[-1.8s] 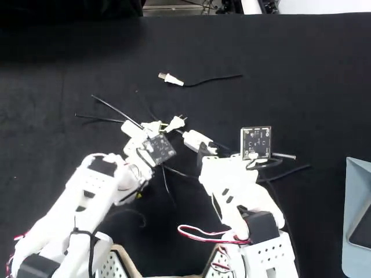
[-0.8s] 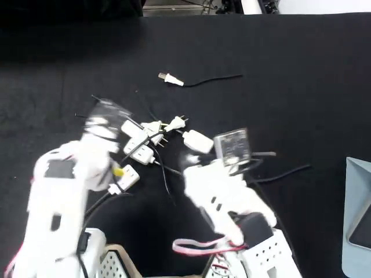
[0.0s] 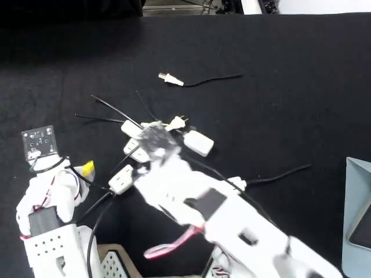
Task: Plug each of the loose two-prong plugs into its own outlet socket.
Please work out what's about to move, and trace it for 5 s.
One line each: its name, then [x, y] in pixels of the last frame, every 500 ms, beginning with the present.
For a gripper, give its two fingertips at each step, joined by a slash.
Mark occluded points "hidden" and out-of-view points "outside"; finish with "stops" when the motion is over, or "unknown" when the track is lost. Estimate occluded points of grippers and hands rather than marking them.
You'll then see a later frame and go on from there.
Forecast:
white outlet socket with black cord: [122, 179] [122, 180] [122, 180] [124, 180] [124, 185] [124, 183] [163, 131] [217, 78] [250, 74] [259, 104] [259, 98]
white two-prong plug with black cord: [142, 170] [129, 169] [128, 166] [131, 163] hidden hidden hidden hidden hidden [277, 97] [274, 89]
right gripper: [136, 174]/[147, 170] [123, 172]/[134, 168] [122, 170]/[133, 165] [125, 167]/[137, 163] [122, 175]/[134, 171] [122, 173]/[133, 170] [166, 125]/[177, 125] [225, 71]/[235, 77] [260, 67]/[267, 77] [271, 90]/[286, 102] [228, 75]/[249, 87]

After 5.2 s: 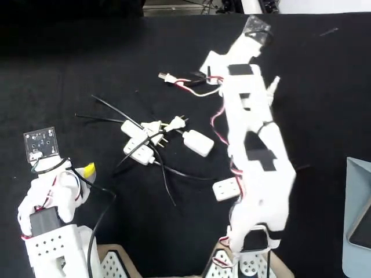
white two-prong plug with black cord: [172, 79] [172, 79] [172, 79] [172, 79] [173, 98] [173, 98] [173, 98] [174, 97] [174, 96] [174, 98] [174, 104]
right gripper: [211, 69]/[235, 81] [198, 74]/[221, 85] [197, 75]/[218, 86] [199, 78]/[217, 89] [209, 85]/[223, 94] [207, 84]/[224, 93] [189, 89]/[203, 101] [176, 93]/[189, 106] [177, 92]/[190, 104] [176, 93]/[189, 104] [178, 97]/[189, 107]

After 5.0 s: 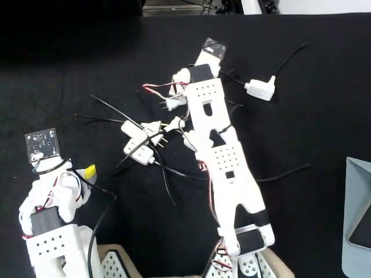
white two-prong plug with black cord: [174, 104] [172, 109] [162, 111] [162, 111] [167, 112] [171, 112] [175, 113] [175, 113] [175, 114] [181, 114] [189, 114]
right gripper: [178, 97]/[189, 107] [179, 102]/[192, 107] [167, 104]/[181, 110] [169, 103]/[183, 110] [178, 101]/[194, 107] [187, 99]/[205, 104] [196, 97]/[216, 101] [172, 103]/[192, 109] [172, 108]/[184, 114] [178, 109]/[189, 113] [185, 109]/[196, 111]

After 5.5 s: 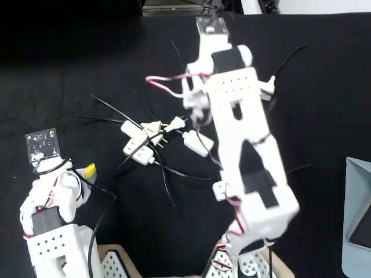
white two-prong plug with black cord: [197, 115] [199, 158] [200, 202] [204, 205] [204, 205] [203, 204] [203, 204] [202, 203] [151, 170] [154, 174] [164, 167]
left gripper: [94, 164]/[88, 167] [94, 164]/[88, 167] [94, 164]/[88, 167] [94, 164]/[88, 167] [94, 165]/[88, 167] [96, 166]/[90, 168] [99, 166]/[92, 169] [99, 166]/[92, 169] [111, 155]/[104, 157] [136, 152]/[112, 149] [141, 155]/[107, 146]
right gripper: [192, 108]/[203, 109] [193, 154]/[203, 152] [194, 200]/[204, 195] [197, 204]/[208, 198] [197, 203]/[208, 198] [197, 203]/[207, 198] [196, 201]/[207, 197] [192, 194]/[203, 190] [163, 181]/[175, 177] [148, 178]/[160, 173] [158, 169]/[170, 166]

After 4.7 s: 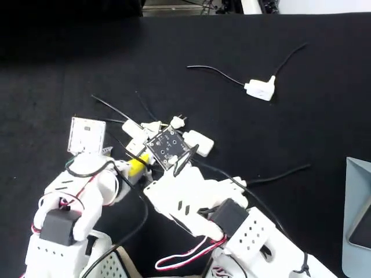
white two-prong plug with black cord: [155, 177] [170, 160] [183, 146] [188, 141] [188, 141] [191, 140] [198, 136] [205, 132] stops
white outlet socket with black cord: [135, 131] [135, 131] [135, 131] [135, 131] [132, 133] [129, 145] [129, 164] [129, 184] [130, 194] [127, 192] [126, 193]
white outlet socket with black cord: [140, 152] [140, 152] [140, 152] [140, 152] [131, 157] [120, 162] hidden hidden hidden [119, 159] [119, 159]
left gripper: [148, 155]/[112, 148] [136, 155]/[104, 144] [131, 142]/[105, 130] [140, 119]/[117, 119] [143, 121]/[121, 130] [139, 134]/[121, 139] [144, 155]/[124, 156] [149, 175]/[127, 173] [147, 184]/[124, 178] [130, 173]/[110, 176] [136, 185]/[113, 182]
right gripper: [150, 179]/[161, 174] [164, 163]/[176, 161] [176, 149]/[188, 149] [180, 144]/[193, 144] [180, 144]/[193, 145] [183, 142]/[196, 143] [190, 135]/[202, 140] [198, 129]/[209, 136] stops

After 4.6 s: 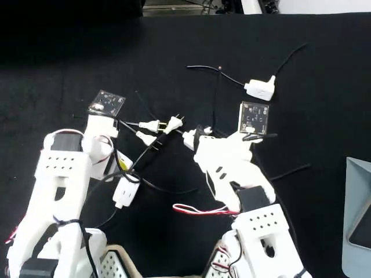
white two-prong plug with black cord: [207, 131] [207, 131] [207, 131] [207, 133] [197, 147] [159, 165] hidden hidden hidden hidden hidden
white outlet socket with black cord: [126, 191] [126, 193] [128, 195] [137, 184] stops
left gripper: [126, 170]/[106, 175] [138, 189]/[115, 184] [145, 200]/[122, 188] [151, 190]/[131, 179] [149, 188]/[131, 175] [109, 171]/[92, 168] [110, 175]/[93, 171] [104, 174]/[92, 173] stops
right gripper: [199, 128]/[210, 136] [199, 128]/[210, 136] [199, 128]/[210, 136] [199, 129]/[210, 137] [190, 148]/[202, 149] [154, 169]/[165, 166] [141, 178]/[152, 174] [138, 179]/[149, 174] stops

